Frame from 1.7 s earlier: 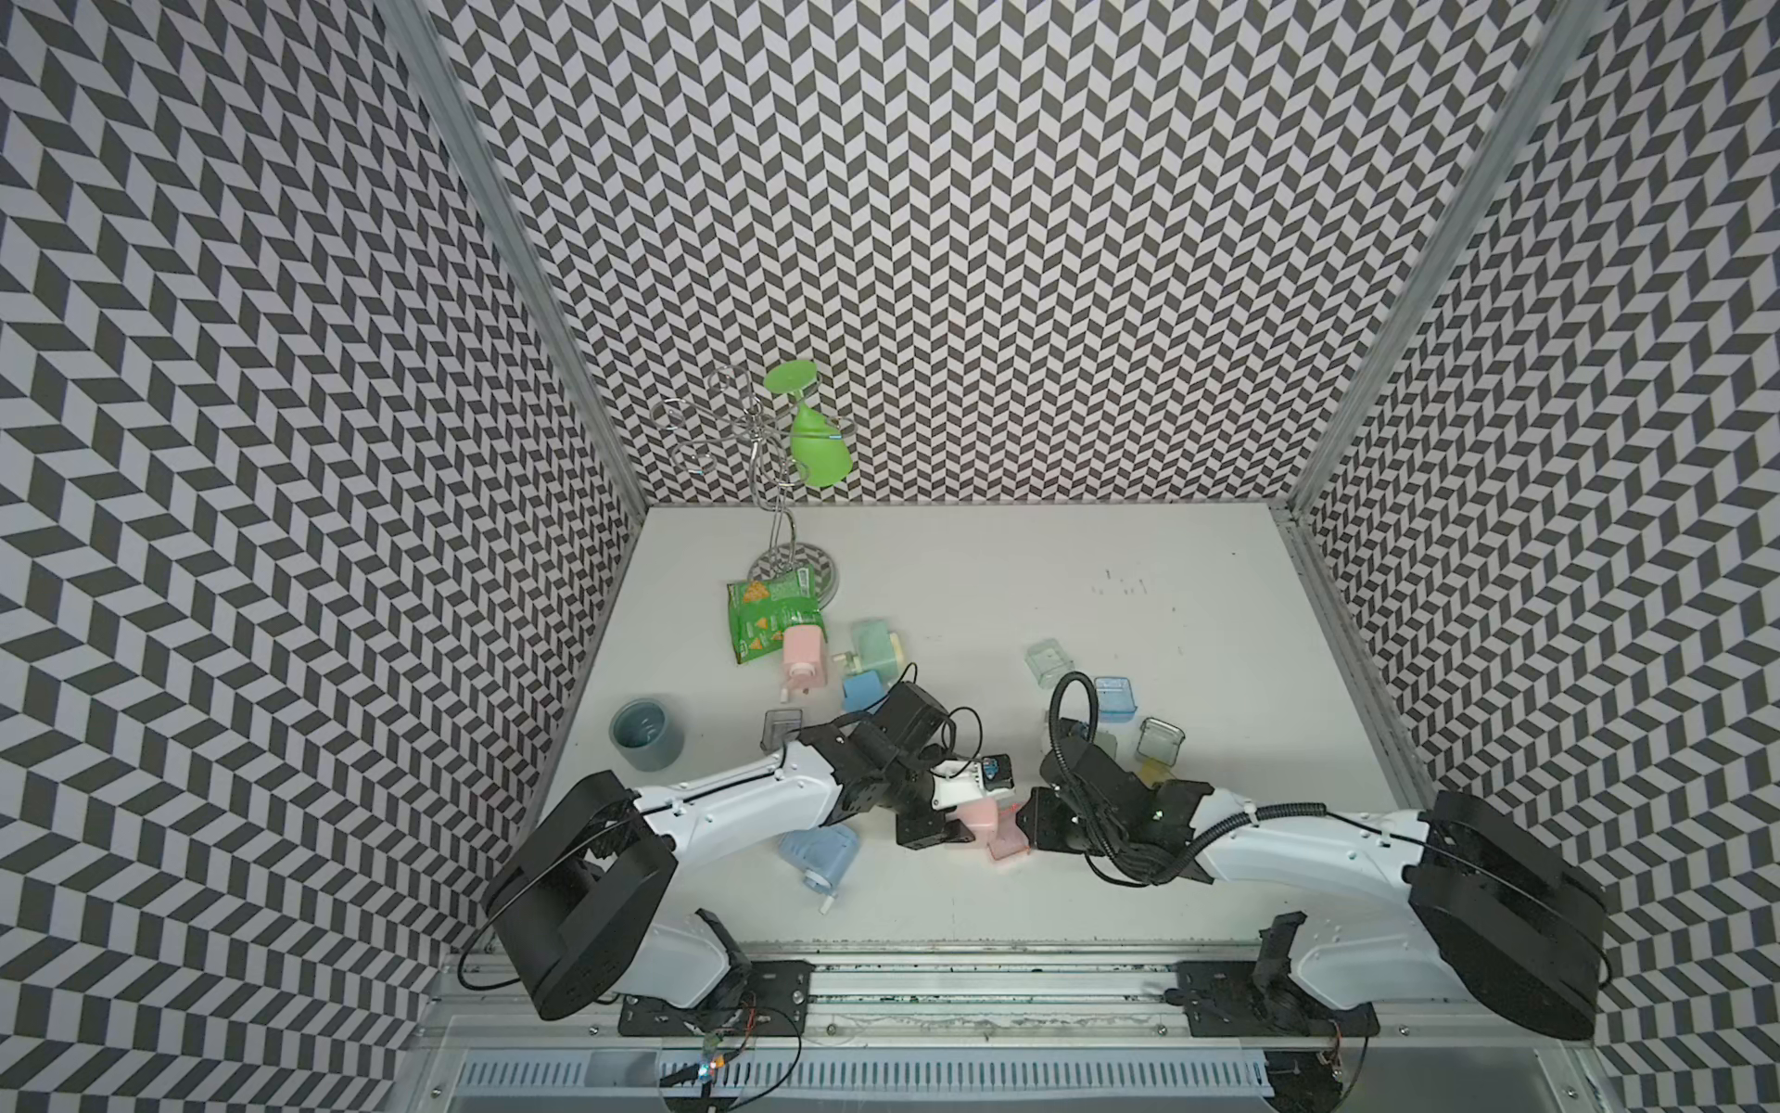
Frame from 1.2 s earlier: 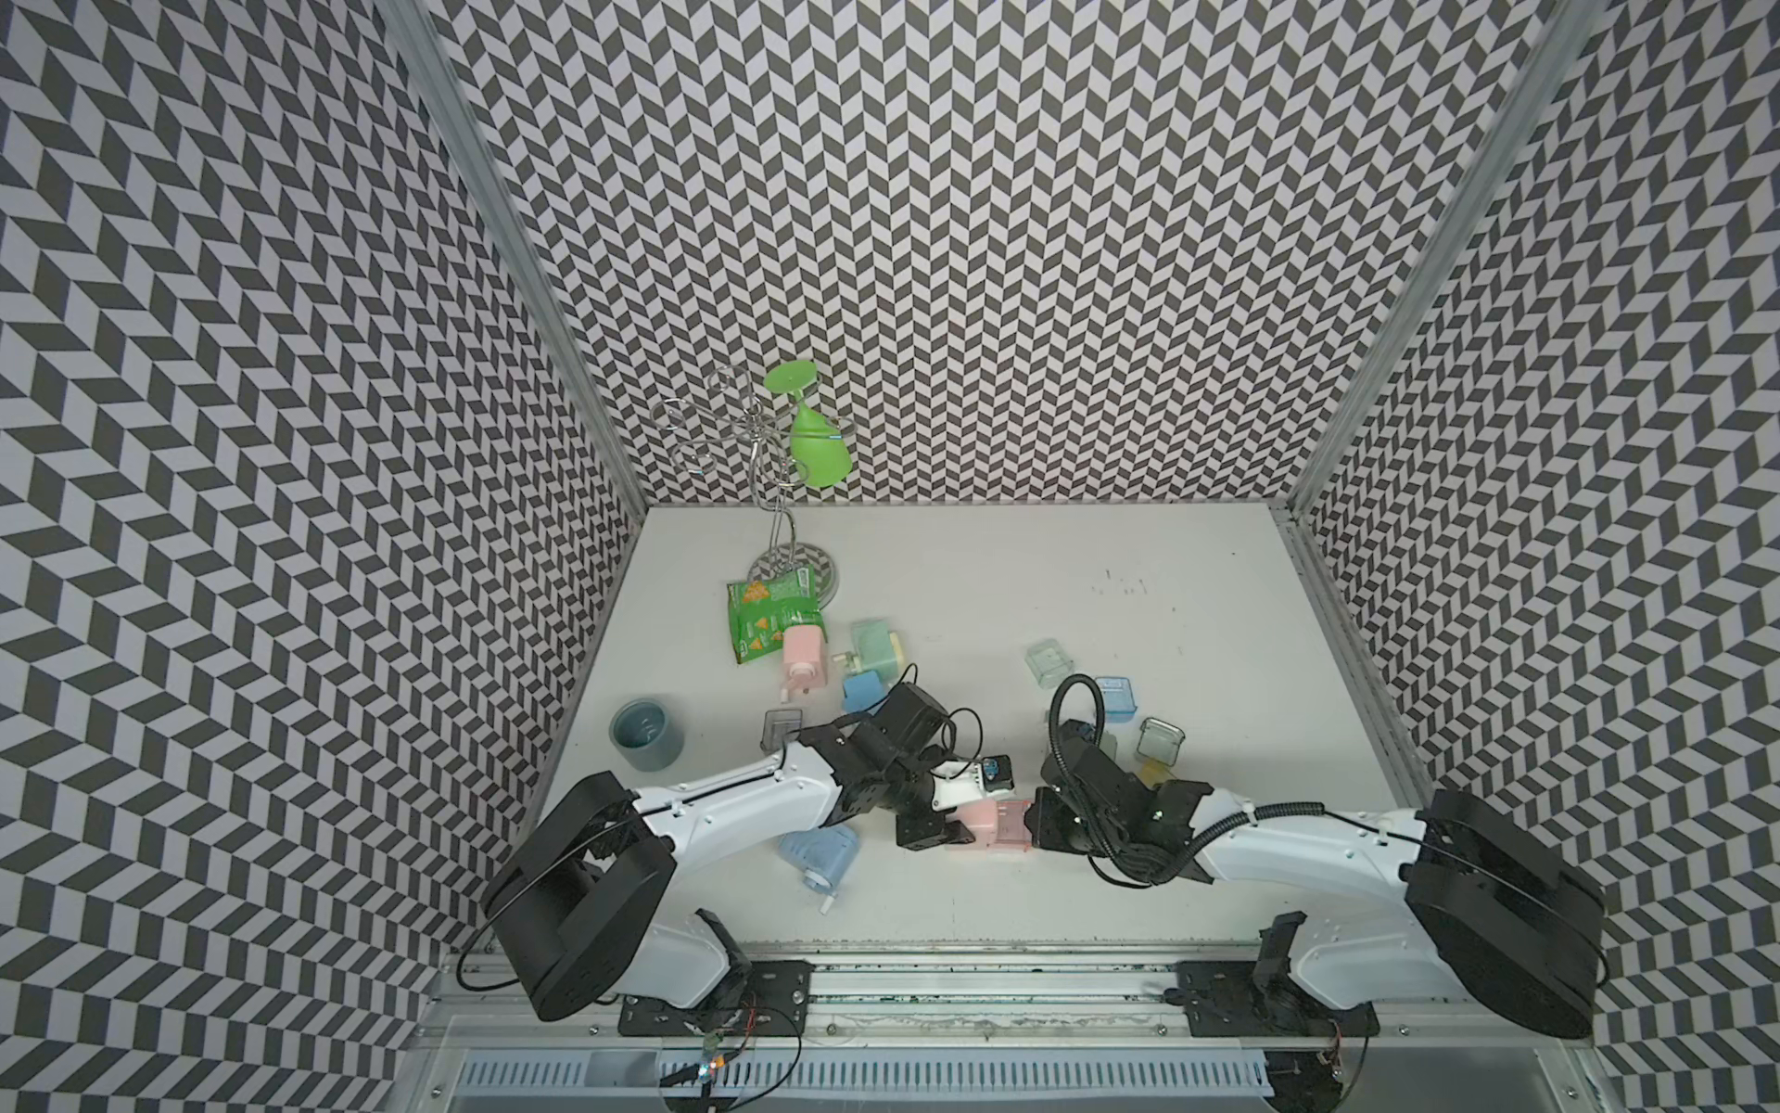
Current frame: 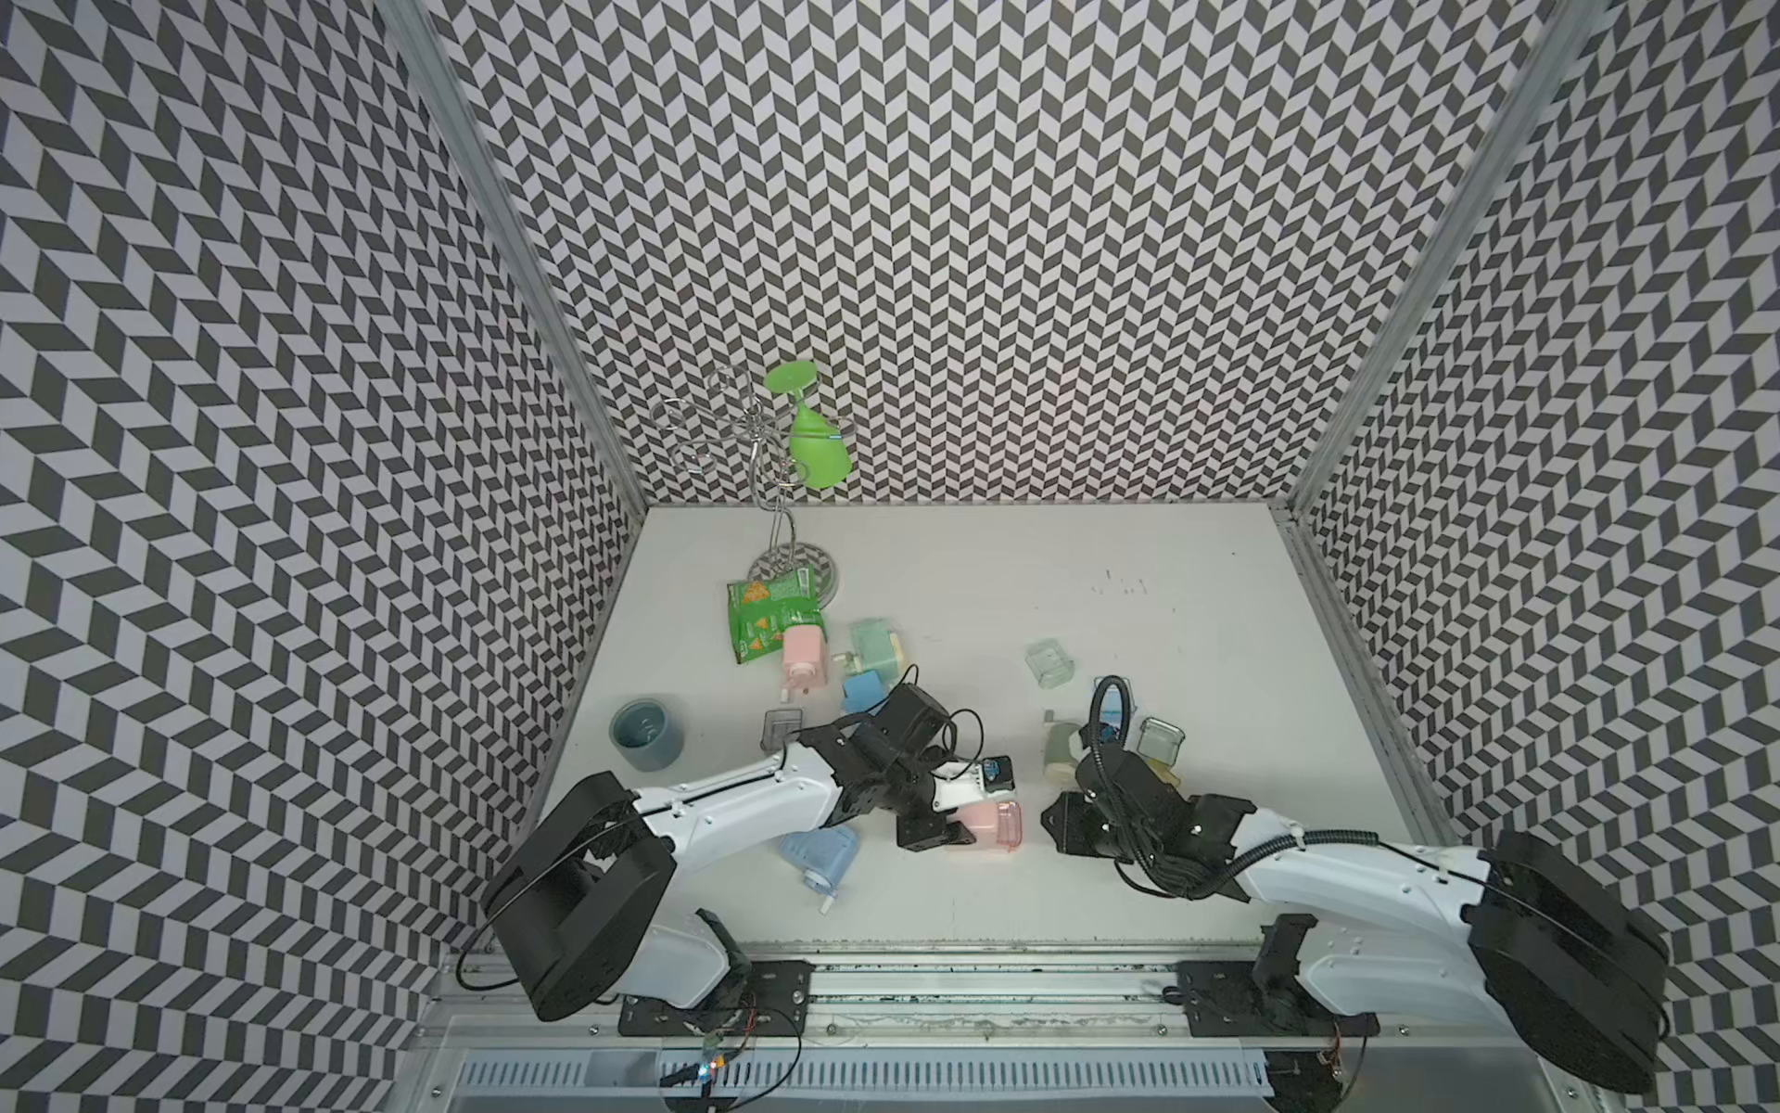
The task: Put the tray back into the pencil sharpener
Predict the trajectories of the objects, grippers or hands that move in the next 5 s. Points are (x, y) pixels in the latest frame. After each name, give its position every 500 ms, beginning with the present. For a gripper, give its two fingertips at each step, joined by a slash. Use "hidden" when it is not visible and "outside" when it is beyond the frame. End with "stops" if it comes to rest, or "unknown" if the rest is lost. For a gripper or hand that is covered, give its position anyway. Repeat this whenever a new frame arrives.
pink pencil sharpener: (973, 821) (973, 821) (973, 821) (973, 820) (971, 798) (926, 670) (844, 667) (762, 663) (748, 665) stops
clear pink tray: (1004, 824) (996, 824) (990, 824) (987, 823) (982, 803) (943, 673) hidden hidden hidden hidden hidden
left gripper: (973, 840)/(982, 801) (973, 840)/(982, 801) (973, 840)/(982, 801) (974, 839)/(981, 800) (974, 818)/(972, 779) (940, 692)/(915, 657) (862, 680)/(829, 660) (783, 669)/(743, 664) (770, 667)/(729, 667) stops
right gripper: (1043, 821)/(1043, 810) (1022, 827)/(1022, 816) (1006, 833)/(1006, 821) (1005, 832)/(1005, 820) (1058, 790)/(1055, 776) (1070, 782)/(1067, 768) (1060, 776)/(1058, 762) (1049, 770)/(1049, 756) stops

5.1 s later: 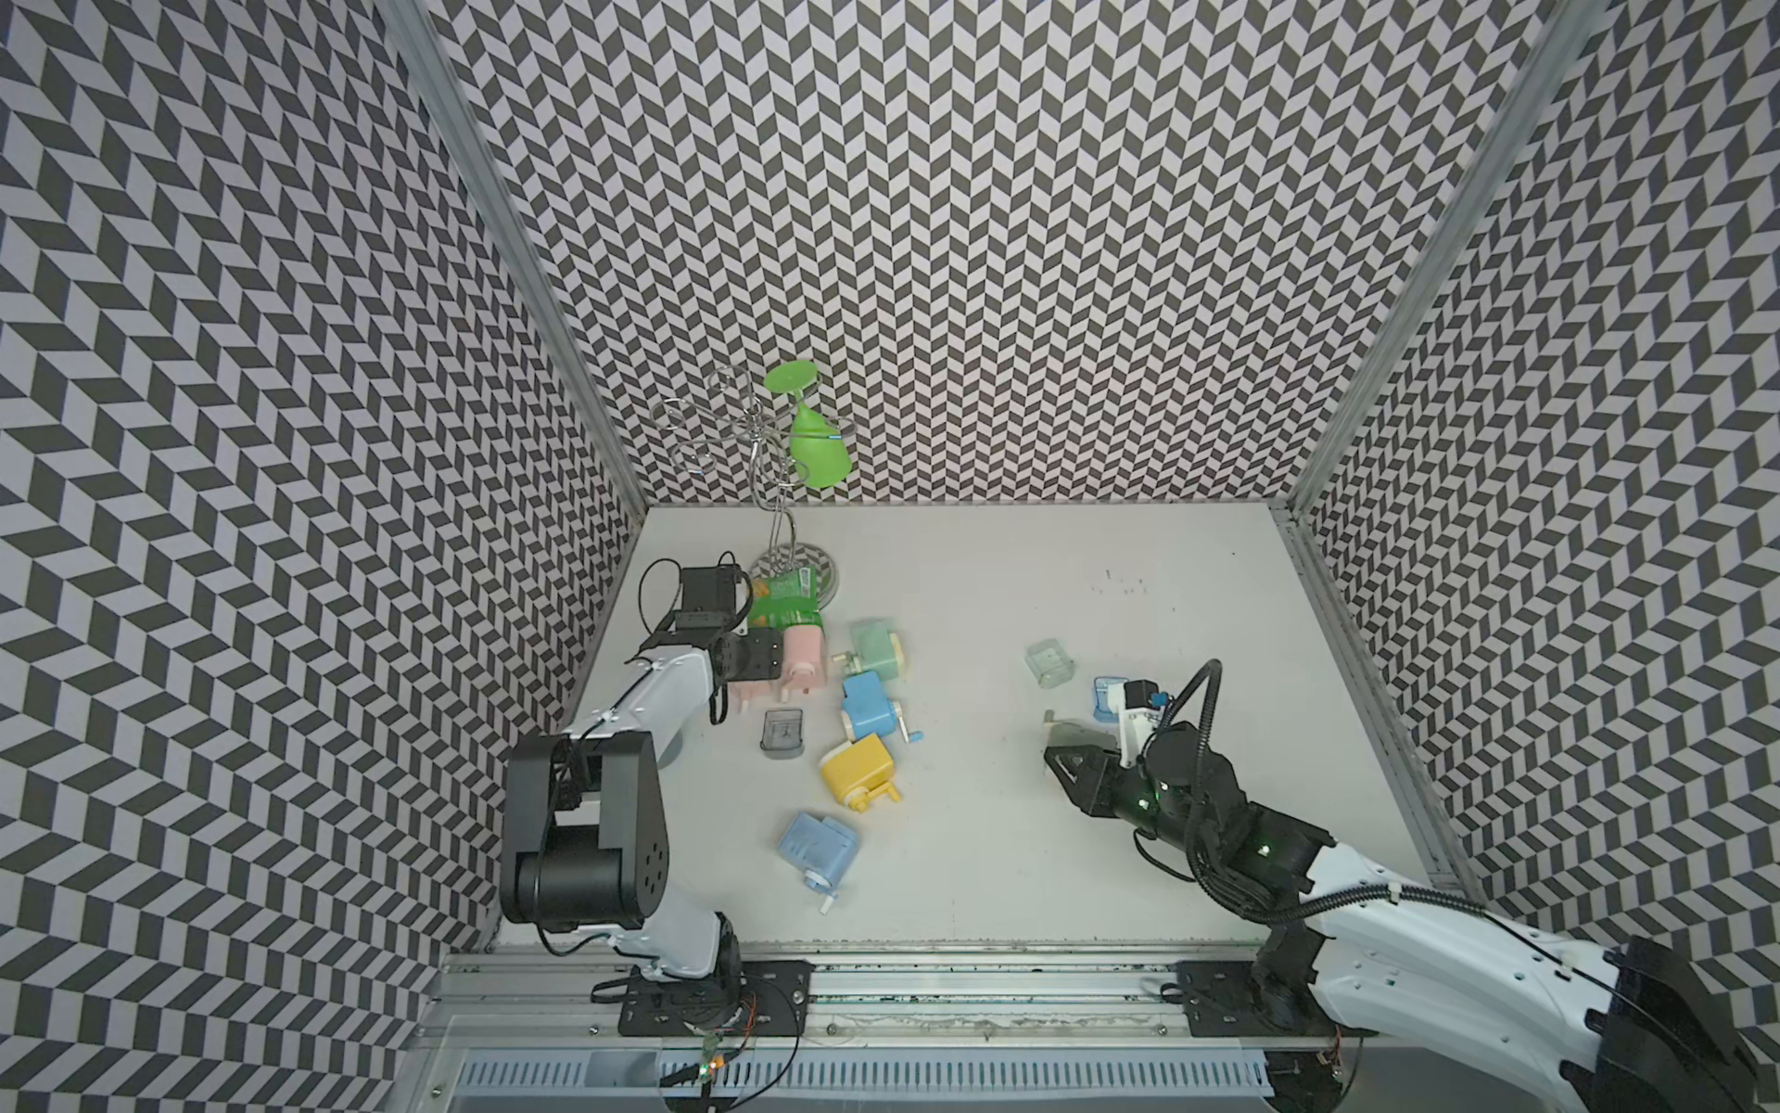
left gripper: (779, 668)/(729, 668) (785, 655)/(742, 650) (804, 643)/(762, 639) (818, 639)/(772, 637) (832, 635)/(782, 635) stops
right gripper: (1049, 762)/(1049, 748) (1044, 762)/(1044, 746) (1032, 743)/(1031, 724) (1014, 712)/(1011, 687) (996, 680)/(991, 650) (1004, 675)/(997, 644) (1018, 677)/(1009, 646) (1032, 679)/(1021, 648) (1035, 677)/(1025, 651) (1033, 677)/(1025, 655) (1012, 681)/(1004, 661)

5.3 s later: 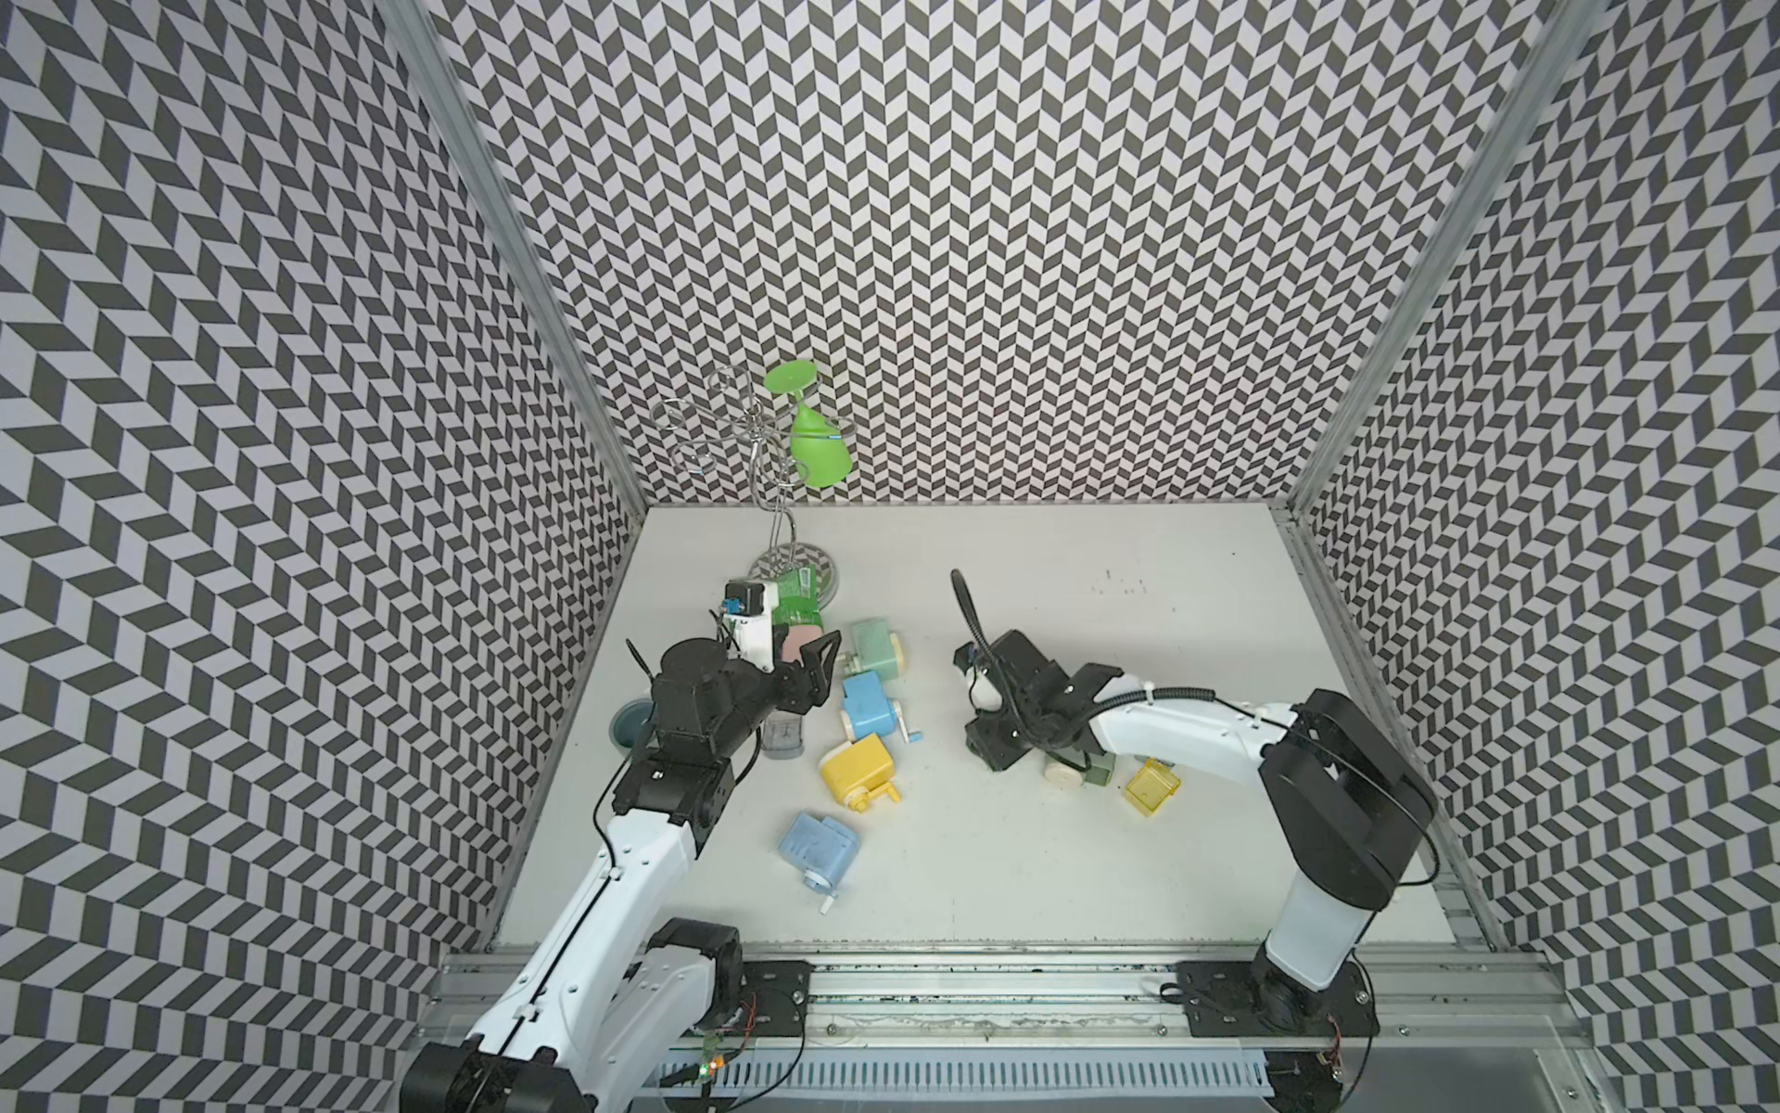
clear green tray: (987, 726) (973, 757) (967, 779) (971, 787) (973, 787) (973, 787) (985, 760) (982, 736) (979, 713) (976, 690) (973, 681)
left gripper: (837, 637)/(787, 632) (837, 637)/(787, 632) (843, 634)/(793, 629) (854, 628)/(804, 621) (859, 629)/(809, 620) (862, 629)/(815, 620) (896, 673)/(854, 612) (918, 684)/(884, 631) (940, 694)/(913, 649) (962, 704)/(943, 668) (965, 688)/(949, 665)
right gripper: (982, 748)/(973, 729) (967, 783)/(957, 764) (967, 813)/(956, 792) (980, 834)/(967, 811) (982, 835)/(962, 807) (982, 829)/(965, 807) (979, 796)/(971, 785) (980, 772)/(976, 759) (981, 748)/(982, 733) (982, 723)/(987, 707) (983, 717)/(993, 697)

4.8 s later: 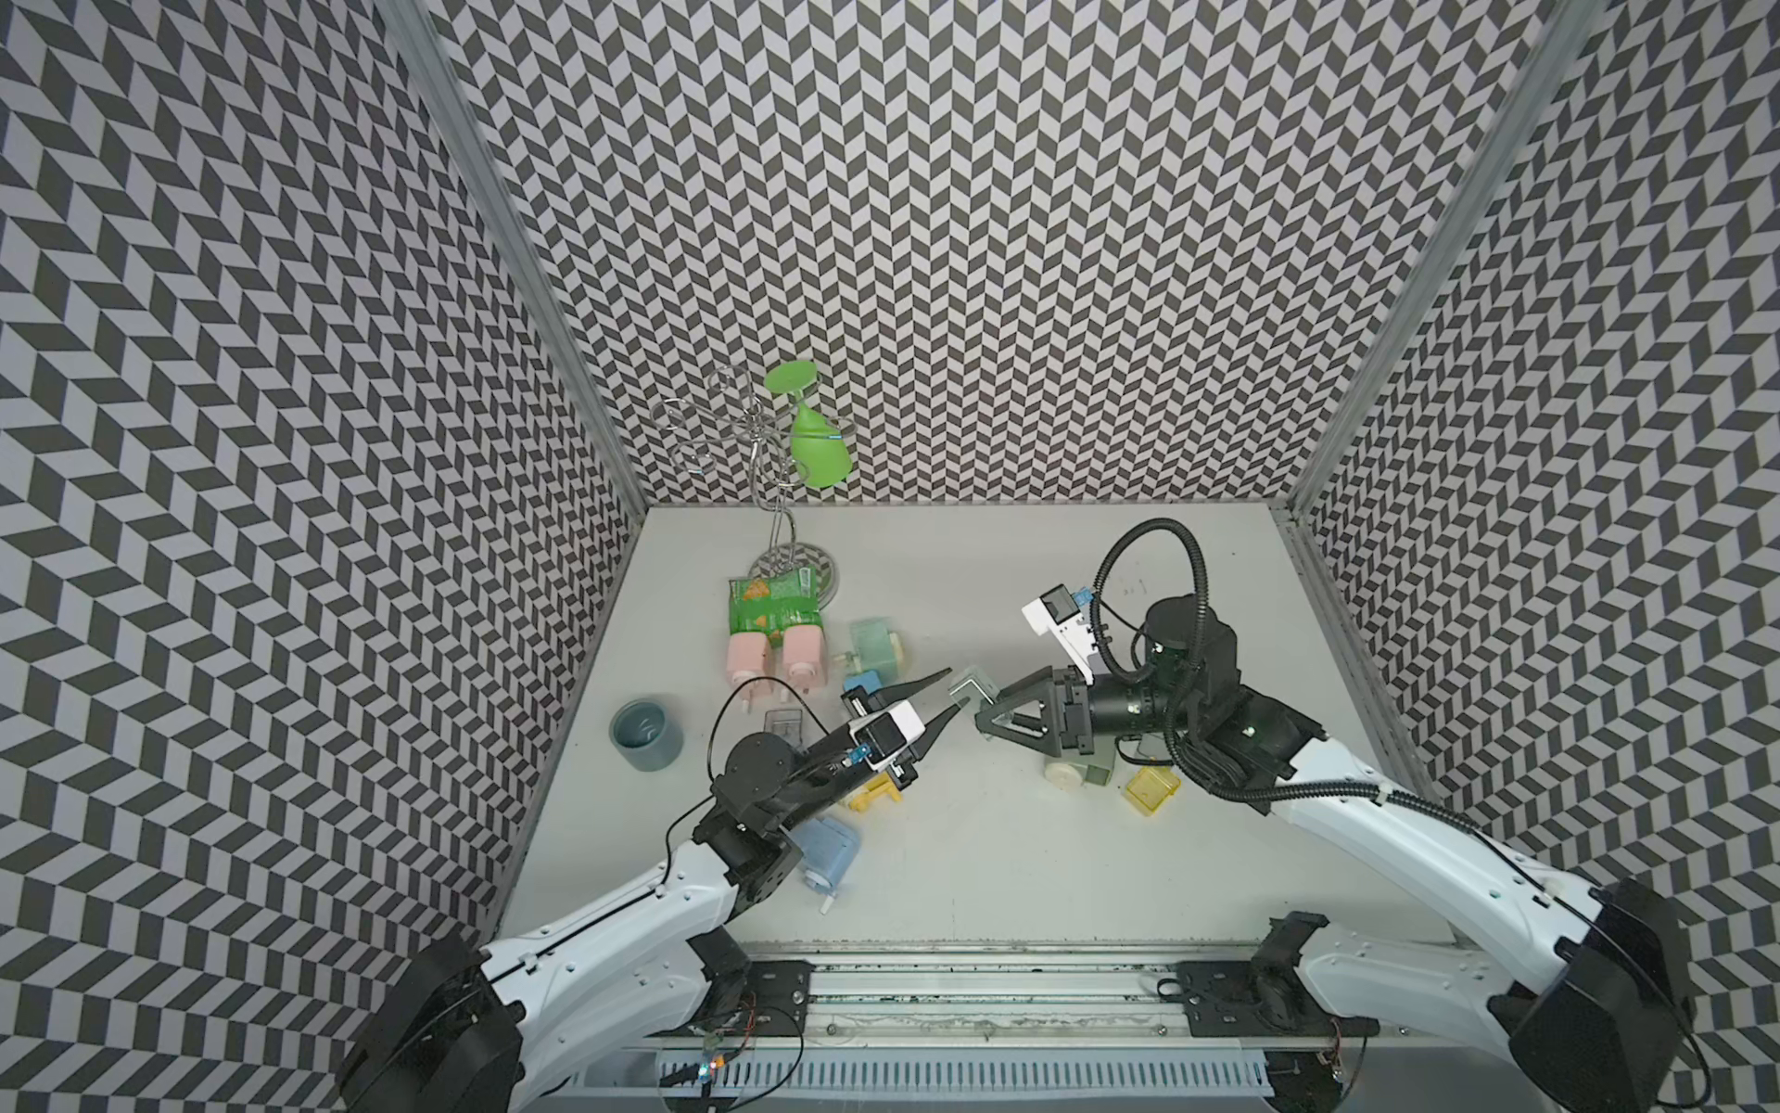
clear green tray: (973, 687) (971, 669) (969, 651) (951, 664) (943, 693) (996, 771) stops
left gripper: (968, 698)/(951, 671) (958, 669)/(945, 653) (949, 639)/(939, 635) (940, 661)/(930, 657) (961, 728)/(951, 718) (1000, 774)/(983, 759) (939, 736)/(915, 717) (878, 697)/(847, 674) (800, 639)/(761, 650) stops
right gripper: (979, 723)/(985, 704) (990, 706)/(1010, 684) (1001, 688)/(1035, 663) (991, 698)/(1033, 682) (1005, 700)/(1044, 692) (1045, 684)/(1087, 676) (998, 684)/(1037, 676) (950, 684)/(987, 676) (863, 662)/(894, 648) stops

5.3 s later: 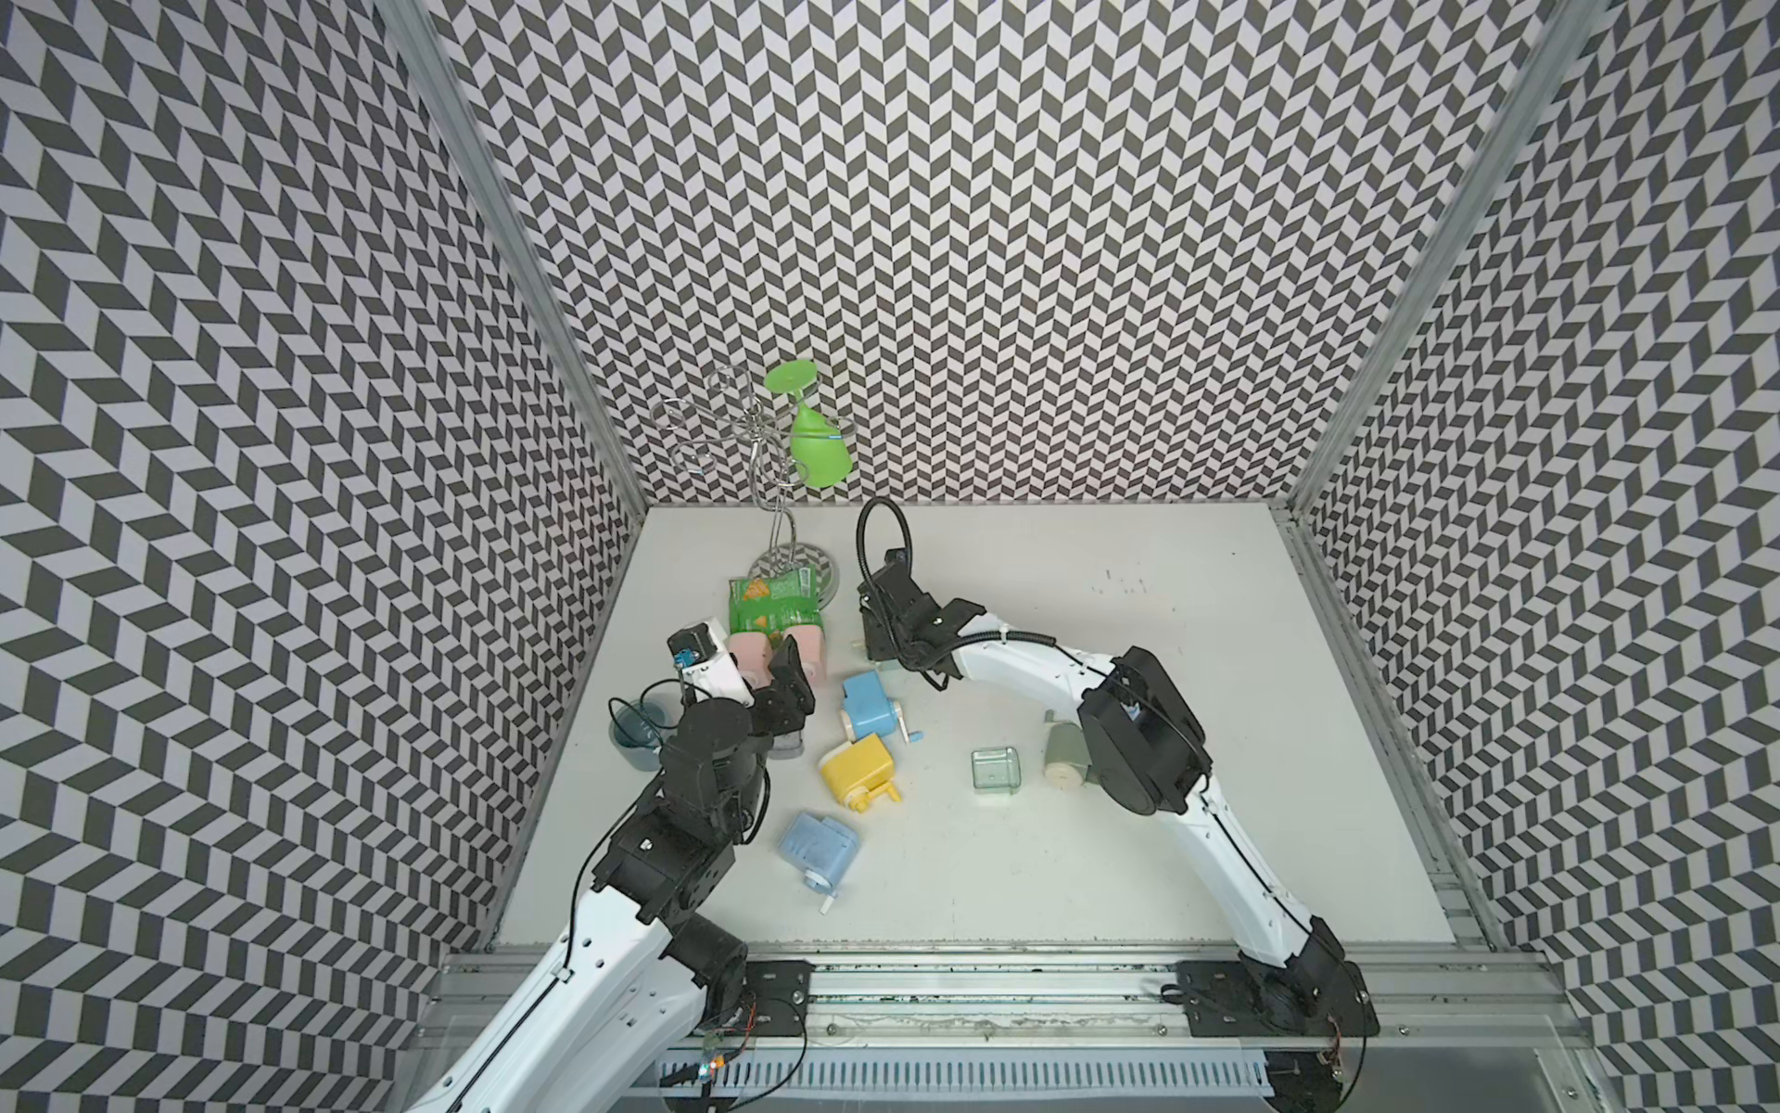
mint green pencil sharpener: hidden (918, 640) (918, 646) (923, 652) (924, 654) (928, 656) (931, 657) (932, 659) (932, 665) (934, 678) (939, 695)
left gripper: (793, 637)/(751, 651) (804, 643)/(762, 648) (823, 646)/(776, 648) (836, 646)/(785, 648) (840, 648)/(790, 648) (842, 648)/(792, 646) (843, 648)/(793, 646) (847, 648)/(795, 646) (865, 652)/(807, 638) (890, 666)/(823, 624) (904, 691)/(846, 629)
right gripper: (871, 657)/(904, 646) (898, 657)/(932, 643) (898, 665)/(907, 626) (918, 679)/(915, 635) (920, 681)/(913, 637) (914, 678)/(903, 637) (914, 674)/(900, 636) (917, 676)/(903, 637) (922, 678)/(906, 641) (925, 689)/(909, 651) (931, 702)/(912, 665)

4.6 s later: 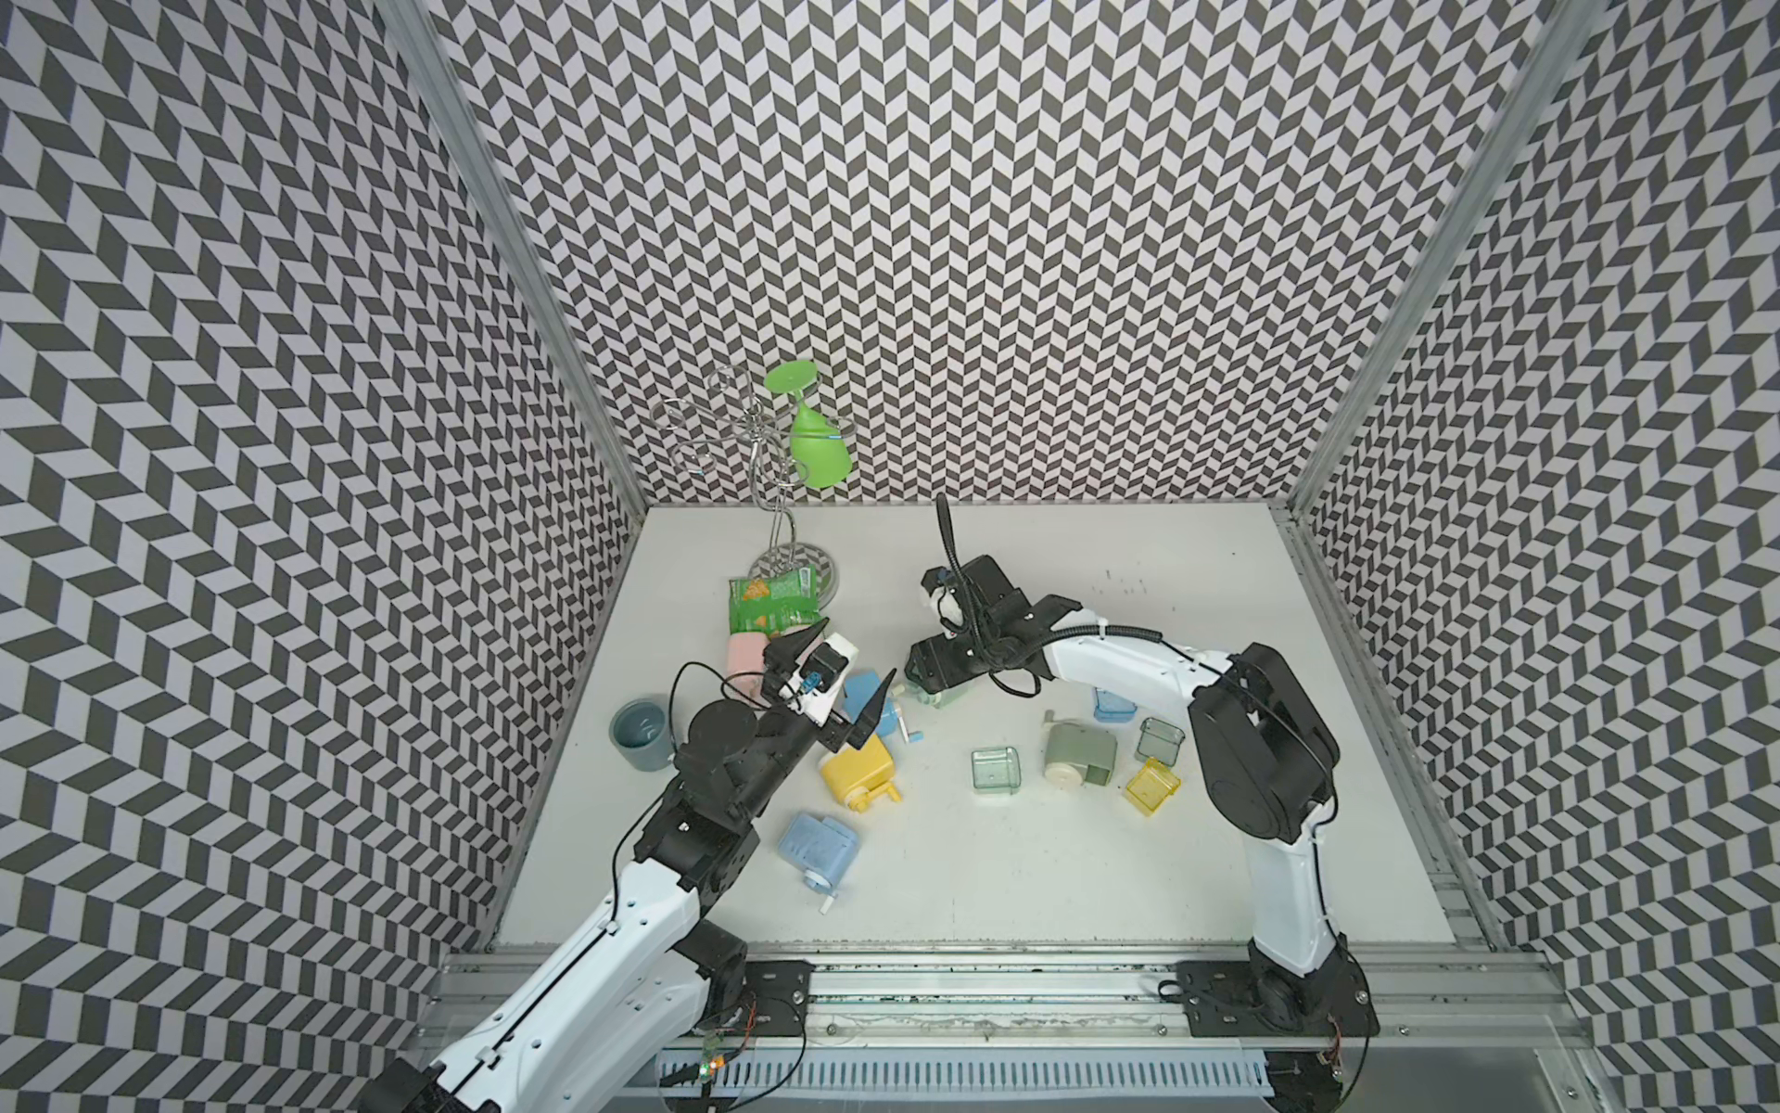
mint green pencil sharpener: (934, 682) (940, 698) (943, 710) (951, 704) (962, 713) (958, 716) (953, 718) (949, 720) (948, 716) (950, 710) (957, 697)
left gripper: (896, 671)/(826, 620) (907, 696)/(851, 632) (915, 726)/(876, 651) (912, 748)/(879, 676) (912, 765)/(897, 703) (922, 761)/(914, 712) (927, 756)/(921, 713) (933, 750)/(923, 717) (936, 742)/(925, 715) (936, 731)/(925, 710) (931, 717)/(920, 697)
right gripper: (926, 693)/(909, 654) (932, 704)/(912, 668) (937, 715)/(915, 682) (946, 701)/(923, 676) (958, 715)/(931, 691) (953, 716)/(925, 694) (951, 718)/(920, 698) (949, 718)/(916, 698) (948, 708)/(914, 689) (959, 689)/(922, 665) (1014, 651)/(971, 607)

